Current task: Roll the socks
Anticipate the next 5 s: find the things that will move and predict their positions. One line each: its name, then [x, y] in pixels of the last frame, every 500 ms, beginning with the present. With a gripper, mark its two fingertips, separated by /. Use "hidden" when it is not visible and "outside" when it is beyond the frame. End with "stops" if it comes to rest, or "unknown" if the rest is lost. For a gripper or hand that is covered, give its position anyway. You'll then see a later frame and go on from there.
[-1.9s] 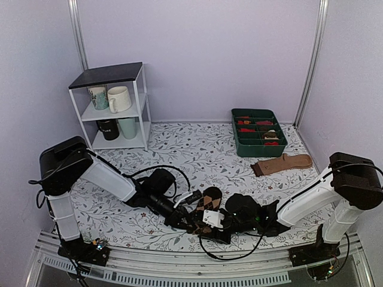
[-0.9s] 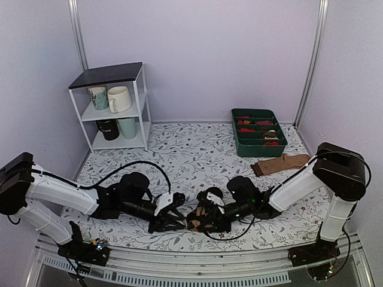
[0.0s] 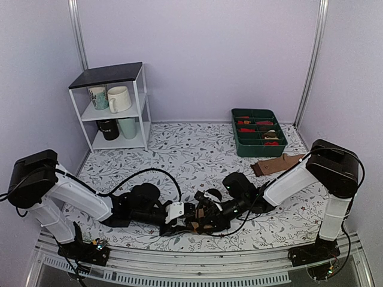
robot's left gripper: [193, 218]/[194, 231] [195, 226]/[195, 237] [200, 232]/[200, 233] [201, 230]/[201, 231] [197, 230]/[197, 230] [197, 230]/[197, 230] [195, 226]/[196, 230] [188, 220]/[186, 235] [192, 222]/[191, 237] [195, 223]/[195, 233] [200, 226]/[201, 228]
robot's right gripper: [200, 232]/[201, 230] [200, 233]/[201, 231] [204, 233]/[206, 228] [216, 232]/[219, 220] [210, 236]/[213, 223] [202, 237]/[205, 225] [200, 232]/[201, 228] [203, 229]/[204, 226] [201, 230]/[201, 228] [201, 231]/[202, 229] [212, 227]/[215, 221]

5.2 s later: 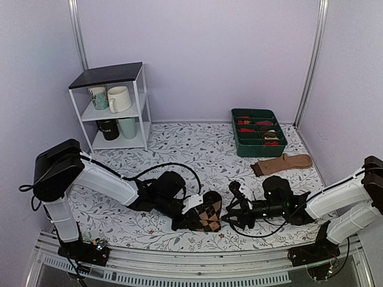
brown argyle sock: [208, 213] [207, 212] [207, 212] [205, 214] [204, 215] [203, 215] stops
robot's left gripper: [202, 226]/[202, 228] [201, 226]/[201, 227] [201, 226]/[201, 227] [194, 215]/[193, 232] [193, 216]/[192, 241] [193, 217]/[191, 240] [196, 217]/[194, 236] [195, 227]/[195, 235] [197, 230]/[197, 231] stops
robot's right gripper: [222, 219]/[226, 211] [210, 231]/[213, 219] [208, 227]/[209, 221] [206, 225]/[207, 222] [204, 227]/[205, 224] [204, 231]/[204, 228] [204, 231]/[204, 229] [204, 231]/[204, 229] [205, 229]/[207, 223] [216, 229]/[218, 216] [207, 235]/[209, 221]

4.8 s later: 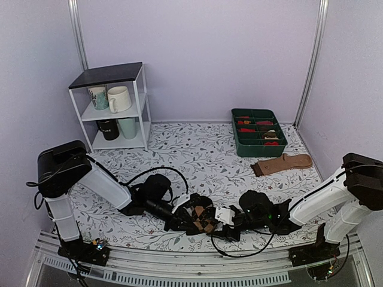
brown argyle sock: [201, 216] [200, 216] [194, 217] [192, 218] [190, 219] stops
robot's left gripper: [196, 229]/[196, 230] [196, 229]/[196, 230] [191, 226]/[191, 228] [185, 227]/[185, 232] [179, 218]/[181, 241] [182, 214]/[183, 241] [185, 223]/[186, 249] [186, 226]/[187, 246] [183, 222]/[185, 239] [183, 225]/[185, 241] [186, 226]/[187, 237]
robot's right gripper: [207, 235]/[209, 220] [205, 231]/[206, 222] [201, 227]/[202, 223] [198, 229]/[198, 227] [197, 229]/[197, 227] [194, 230]/[195, 228] stops

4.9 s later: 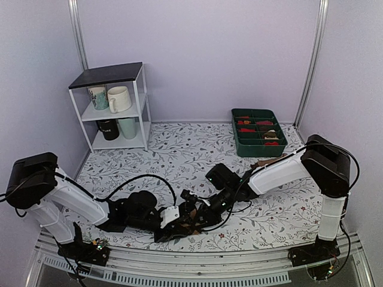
robot's left gripper: [186, 226]/[187, 237] [189, 230]/[189, 231] [189, 229]/[190, 230] [189, 230]/[189, 231] [189, 231]/[189, 232] [188, 229]/[188, 230] [175, 210]/[177, 218] [173, 224]/[174, 233] [180, 221]/[182, 231] [174, 221]/[177, 232] [173, 220]/[179, 242]
robot's right gripper: [194, 230]/[194, 228] [195, 229]/[196, 226] [208, 221]/[209, 208] [199, 233]/[198, 218] [197, 235]/[196, 222] [193, 230]/[193, 226] [191, 228]/[191, 226] stops

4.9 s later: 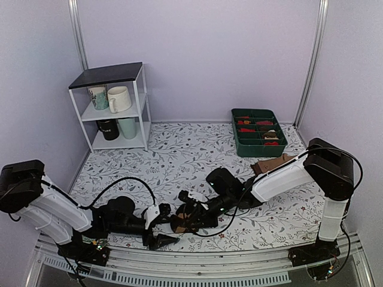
brown argyle sock: [184, 220] [184, 220] [184, 220] [184, 220] [184, 220] [185, 221] [186, 221] [186, 221] [186, 221] [190, 222] [194, 223]
robot's left gripper: [172, 221]/[177, 240] [170, 215]/[178, 237] [172, 220]/[175, 241] [179, 217]/[184, 237] [182, 220]/[188, 236] [185, 224]/[187, 231] [184, 224]/[186, 234] [178, 226]/[181, 239] [181, 225]/[185, 237] [183, 228]/[185, 232] [189, 229]/[190, 232]
robot's right gripper: [189, 228]/[189, 226] [189, 228]/[189, 226] [189, 228]/[189, 226] [189, 228]/[189, 226] [189, 228]/[189, 226] [190, 230]/[191, 228] [191, 229]/[191, 227] [190, 228]/[191, 226] [190, 228]/[191, 226] [191, 228]/[192, 225] [210, 226]/[213, 215]

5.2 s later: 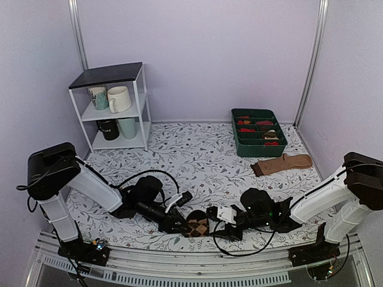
robot's left gripper: [189, 230]/[190, 232] [190, 232]/[190, 234] [190, 232]/[190, 234] [189, 232]/[189, 233] [191, 231]/[192, 232] [191, 231]/[192, 233] [192, 231]/[193, 233] [193, 231]/[193, 233] [193, 231]/[193, 233] [185, 220]/[187, 228] [181, 213]/[183, 234]
robot's right gripper: [210, 234]/[212, 220] [200, 229]/[202, 214] [199, 217]/[203, 207] [198, 222]/[199, 219] [192, 214]/[194, 211] [211, 202]/[216, 192] [203, 241]/[203, 225] [201, 242]/[201, 226] [199, 236]/[199, 230] stops

